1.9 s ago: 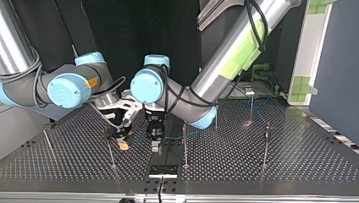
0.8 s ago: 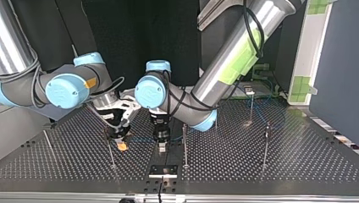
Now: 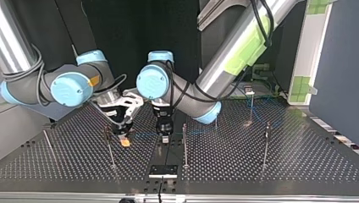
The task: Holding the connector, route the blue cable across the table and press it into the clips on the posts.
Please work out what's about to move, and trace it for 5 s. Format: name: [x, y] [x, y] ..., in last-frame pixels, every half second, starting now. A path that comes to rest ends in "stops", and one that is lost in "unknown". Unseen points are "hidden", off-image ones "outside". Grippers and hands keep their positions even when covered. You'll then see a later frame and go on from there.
blue cable with connector: [223, 116] [222, 114] [220, 113] [219, 111] [218, 109] [218, 108] [218, 108] [217, 109] [216, 110] [213, 111] [211, 112]
robot's left gripper: [166, 142] [166, 134] [168, 121] [169, 105] [173, 88] [167, 93] [169, 99] [166, 104] [168, 111] [172, 113] [174, 120]
robot's right gripper: [129, 137] [130, 130] [132, 114] [132, 103] [135, 95] [139, 91] [135, 94] [134, 97] [132, 102] [126, 109] [121, 111]

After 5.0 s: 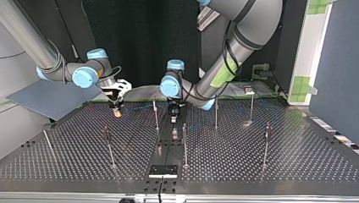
robot's left gripper: [174, 120] [172, 112] [170, 110] [161, 97] [144, 88] [143, 87] [135, 97] [135, 101] [136, 105] [141, 108] [142, 106]
robot's right gripper: [121, 111] [118, 111] [118, 111] [118, 110] [113, 110] stops

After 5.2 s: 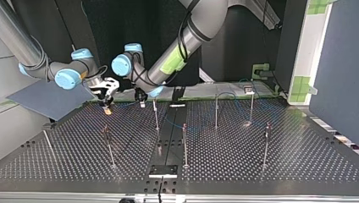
blue cable with connector: [206, 111] [206, 111] [202, 112] [196, 113] [192, 114] [189, 115] [187, 116] stops
robot's left gripper: [143, 106] [139, 108] [138, 110] [129, 111] [122, 112] [120, 118] [124, 129] [128, 137] [133, 138] [128, 132] [127, 126]
robot's right gripper: [111, 109] [112, 109] [104, 116] [92, 123] [85, 126] [79, 130] [79, 131] [80, 132] [78, 134] stops

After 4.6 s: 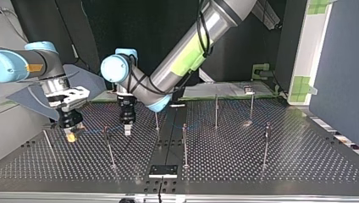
robot's left gripper: [128, 131] [126, 124] [115, 116] [117, 120] [122, 116] [124, 103] [135, 91] [145, 81] [155, 71] [172, 67] [194, 67]

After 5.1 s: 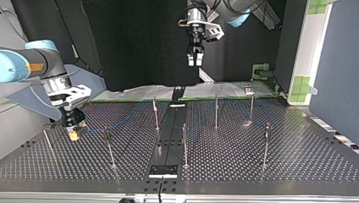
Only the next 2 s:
robot's left gripper: [195, 64] [204, 51] stops

